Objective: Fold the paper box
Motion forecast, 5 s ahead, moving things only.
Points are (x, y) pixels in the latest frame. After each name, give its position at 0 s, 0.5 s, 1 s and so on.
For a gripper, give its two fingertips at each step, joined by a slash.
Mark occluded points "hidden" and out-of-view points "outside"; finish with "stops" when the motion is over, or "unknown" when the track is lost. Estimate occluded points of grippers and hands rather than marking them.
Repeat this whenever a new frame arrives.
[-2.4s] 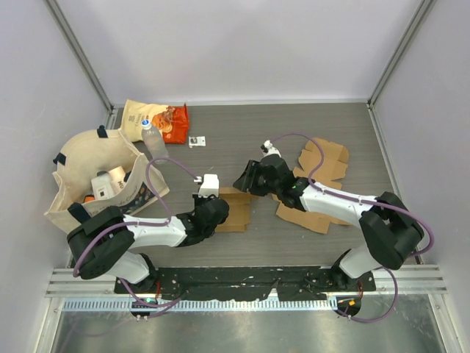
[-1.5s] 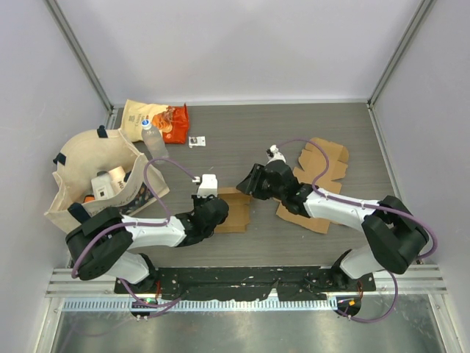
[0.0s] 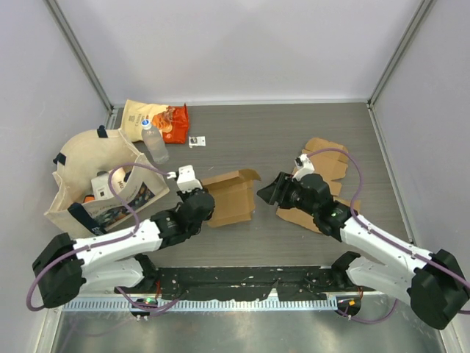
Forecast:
small brown cardboard box: (230, 197) (231, 193) (235, 192) (235, 193) (236, 193) (234, 195) (232, 203) (233, 212) (230, 213) (224, 210) (221, 205)
robot's left gripper: (205, 189)/(206, 189) (207, 185)/(208, 184) (211, 183)/(212, 183) (214, 183)/(215, 183) (213, 183)/(214, 183) (209, 185)/(210, 185) (211, 186)/(212, 186) (221, 195)/(221, 195) (221, 195)/(222, 195) (209, 188)/(210, 188) (208, 188)/(209, 188)
robot's right gripper: (259, 192)/(270, 194) (262, 178)/(266, 183) (261, 176)/(262, 180) (255, 179)/(256, 182) (251, 179)/(251, 179) (264, 189)/(272, 189) (266, 185)/(274, 183) (260, 196)/(260, 189) (249, 203)/(252, 196) (239, 196)/(246, 189) (237, 195)/(244, 189)

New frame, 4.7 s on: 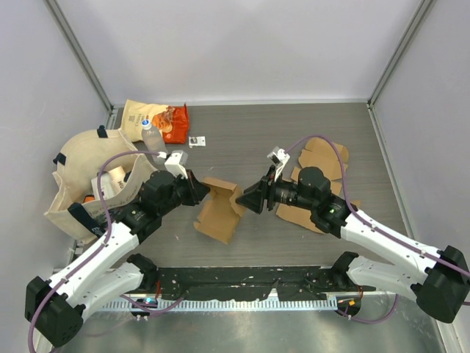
small brown cardboard box: (220, 209) (222, 202) (219, 199) (225, 203) (226, 208) (223, 216) (225, 210) (226, 208) (226, 208) (229, 213) (233, 218)
robot's left gripper: (208, 188)/(209, 188) (206, 187)/(207, 187) (201, 186)/(202, 186) (205, 192)/(206, 192) (205, 194)/(206, 194) (204, 202)/(205, 202) (213, 197)/(214, 197) (212, 199)/(214, 199) (212, 200)/(214, 200) (204, 193)/(223, 193) (205, 208)/(223, 209)
robot's right gripper: (237, 200)/(244, 191) (237, 184)/(246, 182) (237, 184)/(247, 183) (234, 191)/(244, 184) (243, 190)/(243, 190) (241, 201)/(242, 201) (246, 205)/(247, 205) stops

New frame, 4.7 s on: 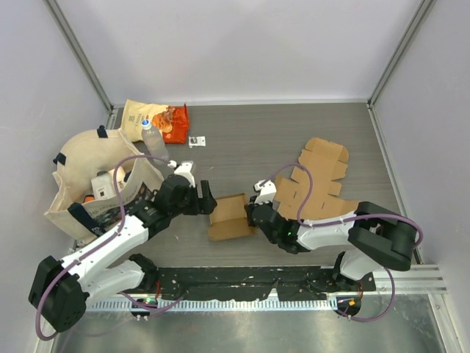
small brown cardboard box: (231, 217) (233, 217) (233, 215) (234, 214) (227, 205) (225, 198) (239, 201) (241, 211) (240, 219) stops
robot's left gripper: (197, 202)/(216, 203) (214, 205)/(224, 206) (216, 205)/(222, 204) (217, 206)/(223, 206) (206, 193)/(212, 193) (202, 186)/(208, 186) (190, 199)/(208, 197) (201, 204)/(217, 199) (195, 217)/(206, 214) (201, 233)/(204, 233) (215, 226)/(216, 226)
robot's right gripper: (247, 206)/(247, 206) (245, 202)/(245, 202) (240, 201)/(241, 201) (242, 194)/(264, 191) (245, 192)/(261, 204) (237, 199)/(243, 206) (253, 190)/(253, 190) (237, 192)/(237, 191) (236, 183)/(250, 177) (253, 195)/(254, 195) (242, 202)/(242, 202)

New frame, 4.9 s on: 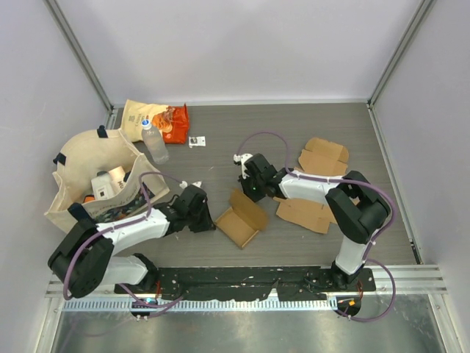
small brown cardboard box: (242, 219) (238, 225) (239, 224) (239, 224) (240, 222) (245, 194) (241, 194) (240, 196) (239, 192) (238, 188) (234, 187)
robot's left gripper: (213, 227)/(214, 227) (216, 226)/(217, 226) (198, 217)/(216, 216) (214, 191)/(232, 198) (200, 187)/(219, 191) (197, 193)/(217, 195) (201, 189)/(218, 197) (210, 183)/(217, 187) (215, 180)/(221, 184) (220, 179)/(220, 179) (217, 178)/(218, 178)
robot's right gripper: (245, 199)/(245, 199) (235, 207)/(236, 207) (256, 189)/(269, 187) (260, 243)/(272, 236) (260, 229)/(267, 225) (265, 191)/(266, 190) (260, 184)/(261, 184) (259, 184)/(259, 184) (258, 182)/(258, 181) (258, 176)/(259, 176) (253, 177)/(254, 177)

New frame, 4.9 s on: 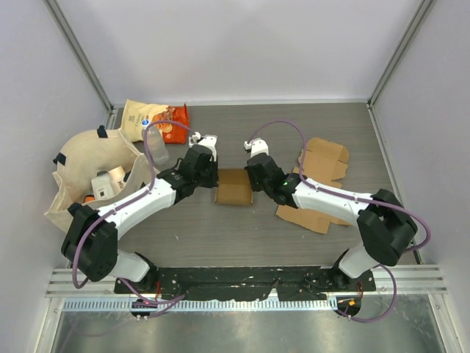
small brown cardboard box: (234, 187) (234, 186) (234, 186) (236, 190) (237, 194) (238, 196) (237, 195) (237, 194) (235, 192) (235, 193) (235, 199)
robot's left gripper: (218, 177)/(218, 178) (219, 176)/(219, 176) (218, 177)/(219, 177) (220, 185)/(220, 185) (220, 188)/(221, 188) (219, 193)/(219, 193) (216, 196)/(216, 196) (215, 198)/(216, 198) (204, 202)/(222, 203) (219, 185)/(226, 184) (228, 202)/(233, 202)
robot's right gripper: (253, 178)/(254, 177) (256, 170)/(256, 170) (254, 173)/(255, 173) (255, 179)/(256, 179) (255, 181)/(256, 181) (256, 192)/(268, 191) (254, 192)/(270, 200) (245, 186)/(249, 198) (242, 191)/(242, 193) (245, 196)/(246, 198) (253, 195)/(260, 201)

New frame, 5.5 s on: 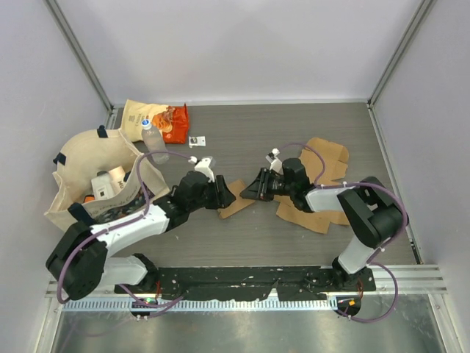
small brown cardboard box: (235, 199) (233, 191) (232, 185) stops
robot's left gripper: (225, 197)/(235, 197) (224, 211)/(230, 211) (200, 186)/(222, 182) (203, 190)/(222, 185) (205, 189)/(224, 182) (216, 186)/(225, 181) (218, 185)/(222, 180) (218, 187)/(220, 181) stops
robot's right gripper: (241, 194)/(243, 195) (243, 202)/(246, 203) (240, 173)/(250, 172) (245, 181)/(250, 182) (249, 181)/(250, 181) (248, 180)/(251, 181) (234, 190)/(247, 179) (234, 205)/(242, 190) (235, 201)/(241, 187) (238, 189)/(239, 187) (234, 204)/(244, 183)

